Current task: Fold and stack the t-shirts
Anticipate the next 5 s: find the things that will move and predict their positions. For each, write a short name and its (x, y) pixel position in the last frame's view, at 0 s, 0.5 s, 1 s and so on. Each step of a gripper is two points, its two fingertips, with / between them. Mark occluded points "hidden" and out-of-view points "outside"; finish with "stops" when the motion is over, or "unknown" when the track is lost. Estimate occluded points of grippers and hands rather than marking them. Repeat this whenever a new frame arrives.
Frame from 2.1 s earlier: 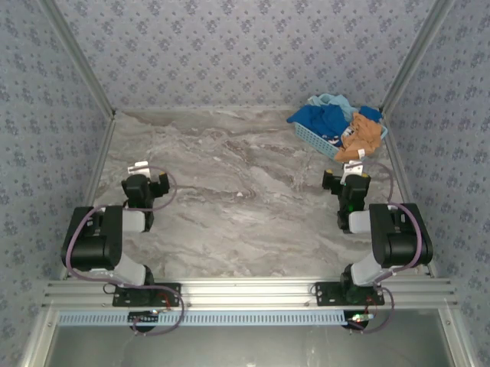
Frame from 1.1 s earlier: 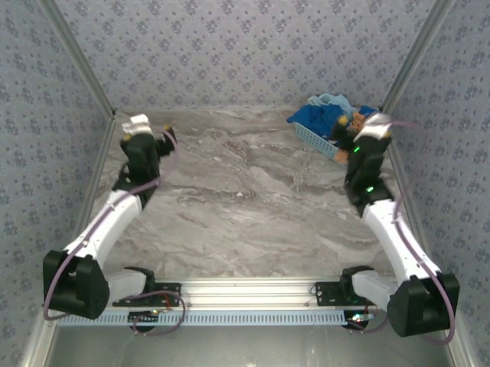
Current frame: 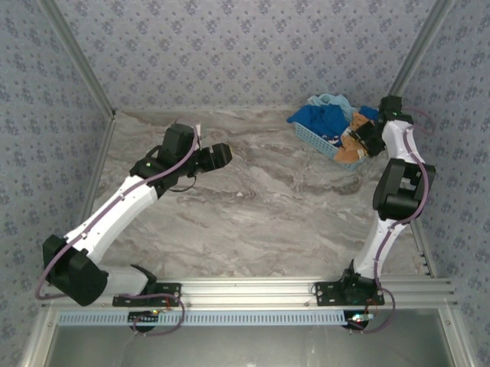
orange t-shirt: (360, 138) (357, 133) (342, 127) (281, 154) (252, 190) (254, 186) (253, 185) (246, 183) (241, 179) (232, 181) (224, 182)
robot's left gripper: (210, 160)/(229, 154) (211, 159)/(229, 153) (201, 154)/(221, 148) (180, 159)/(202, 151) (182, 190)/(204, 183) (246, 200)/(270, 211) (263, 203)/(264, 204) (222, 168)/(223, 168) (189, 155)/(190, 155) (180, 184)/(181, 184) (171, 185)/(171, 185)
robot's right gripper: (355, 140)/(364, 150) (363, 135)/(364, 136) (345, 79)/(346, 79) (262, 121)/(263, 121) (232, 172)/(248, 173) (303, 176)/(317, 184) (304, 177)/(317, 184) (285, 175)/(289, 178) (291, 168)/(295, 171) (272, 156)/(286, 162) (271, 160)/(272, 161)

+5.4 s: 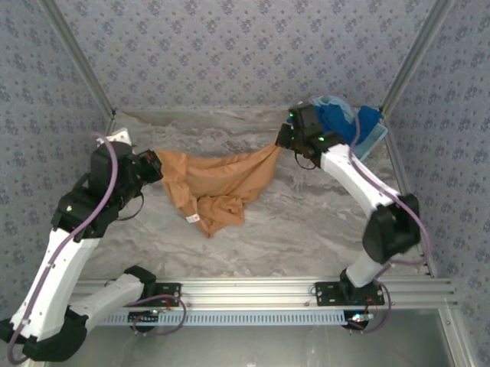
orange t-shirt: (217, 183) (222, 174) (226, 164) (213, 172) (207, 176) (216, 176) (225, 176) (225, 176) (225, 176) (226, 173) (226, 170)
robot's left gripper: (153, 157)/(154, 156) (110, 137)/(110, 137) (134, 91)/(135, 91) (168, 131)/(181, 123) (142, 223)/(149, 215) (142, 221)/(146, 215) (163, 230)/(172, 221) (163, 231)/(171, 224) (171, 237)/(172, 236) (163, 215)/(164, 214) (155, 197)/(162, 192)
robot's right gripper: (284, 137)/(285, 137) (321, 125)/(321, 125) (310, 107)/(311, 107) (294, 137)/(306, 143) (273, 198)/(281, 200) (280, 189)/(282, 189) (295, 186)/(299, 187) (291, 179)/(300, 182) (286, 196)/(297, 200) (290, 194)/(301, 197) (292, 194)/(303, 196)

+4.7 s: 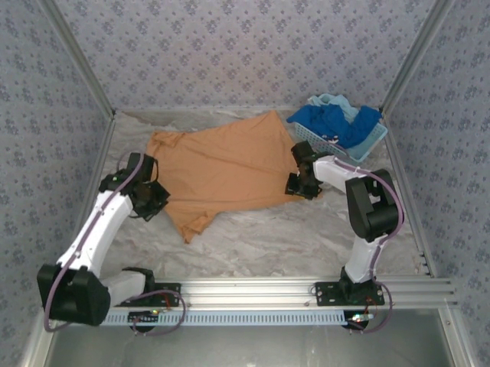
robot's left gripper: (162, 207)/(162, 206) (154, 196)/(166, 188) (171, 240)/(182, 230) (173, 228)/(180, 218) (192, 225)/(201, 217) (202, 222)/(206, 219) (216, 219)/(217, 218) (220, 226)/(231, 219) (183, 247)/(193, 236) (190, 247)/(196, 241) (191, 237)/(191, 237)
robot's right gripper: (290, 194)/(301, 197) (289, 190)/(302, 192) (275, 200)/(287, 202) (278, 198)/(289, 201) (266, 193)/(275, 196) (262, 189)/(271, 192) (267, 190)/(276, 192) (274, 192)/(283, 195) (265, 191)/(275, 194) (261, 192)/(271, 194) (278, 193)/(288, 196)

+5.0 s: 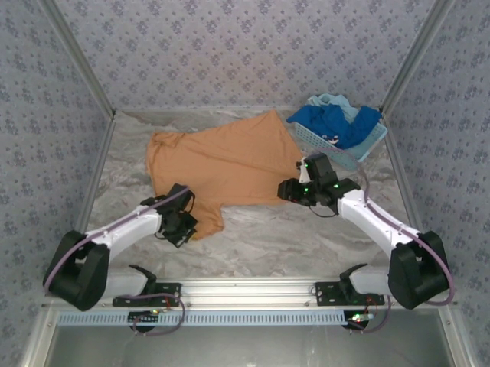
orange t-shirt: (224, 171) (223, 172) (221, 172) (216, 165) (211, 158) (206, 164) (201, 172) (191, 111) (202, 128) (220, 164) (228, 175)
robot's left gripper: (191, 237)/(191, 236) (161, 233)/(161, 232) (160, 234)/(160, 234) (159, 229)/(159, 229) (124, 157)/(124, 156) (62, 109)/(62, 109) (108, 73)/(108, 73) (57, 24)/(58, 23) (146, 182)/(146, 182) (167, 225)/(168, 225) (163, 248)/(164, 248)
robot's right gripper: (279, 193)/(289, 196) (314, 198)/(327, 204) (306, 195)/(319, 200) (310, 196)/(310, 197) (311, 127)/(311, 127) (327, 113)/(327, 113) (284, 95)/(284, 95) (303, 44)/(303, 44) (292, 138)/(293, 138) (306, 189)/(307, 189) (317, 216)/(318, 216)

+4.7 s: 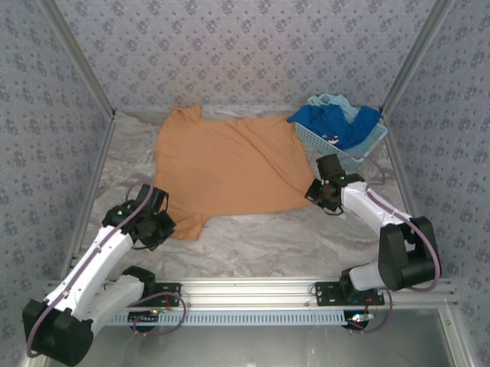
orange t-shirt: (227, 168) (229, 179) (229, 179) (229, 179) (224, 181) (216, 184) (214, 179) (216, 173) stops
robot's left gripper: (167, 234)/(168, 233) (165, 255)/(165, 255) (168, 253)/(168, 253) (155, 213)/(161, 204) (160, 189)/(162, 185) (138, 198)/(140, 193) (142, 189)/(145, 184) (136, 183)/(145, 172) (168, 255)/(179, 245) (173, 256)/(176, 253) (174, 248)/(175, 248)
robot's right gripper: (314, 199)/(315, 200) (318, 219)/(319, 219) (320, 212)/(321, 212) (318, 201)/(328, 206) (298, 188)/(305, 192) (283, 185)/(290, 188) (281, 178)/(287, 181) (282, 168)/(292, 172) (294, 198)/(305, 203) (296, 205)/(307, 210) (300, 208)/(307, 211)

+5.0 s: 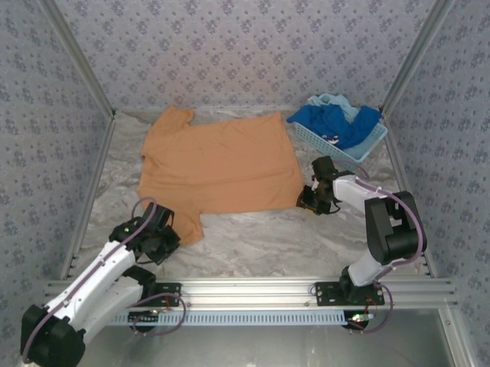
orange t-shirt: (214, 171) (214, 173) (216, 171) (219, 167) (223, 163) stops
robot's left gripper: (174, 248)/(174, 247) (172, 251)/(172, 250) (172, 252)/(172, 252) (170, 204)/(170, 204) (166, 171)/(166, 171) (162, 159)/(163, 159) (162, 158)/(163, 158) (155, 151)/(167, 143) (142, 207)/(151, 194) (145, 208)/(146, 192) (144, 201)/(144, 200)
robot's right gripper: (300, 207)/(307, 210) (305, 207)/(305, 207) (308, 218)/(308, 218) (307, 215)/(308, 215) (304, 190)/(304, 191) (302, 179)/(303, 179) (300, 175)/(300, 175) (297, 163)/(306, 169) (295, 183)/(299, 185) (298, 188)/(301, 190) (301, 192)/(304, 193)

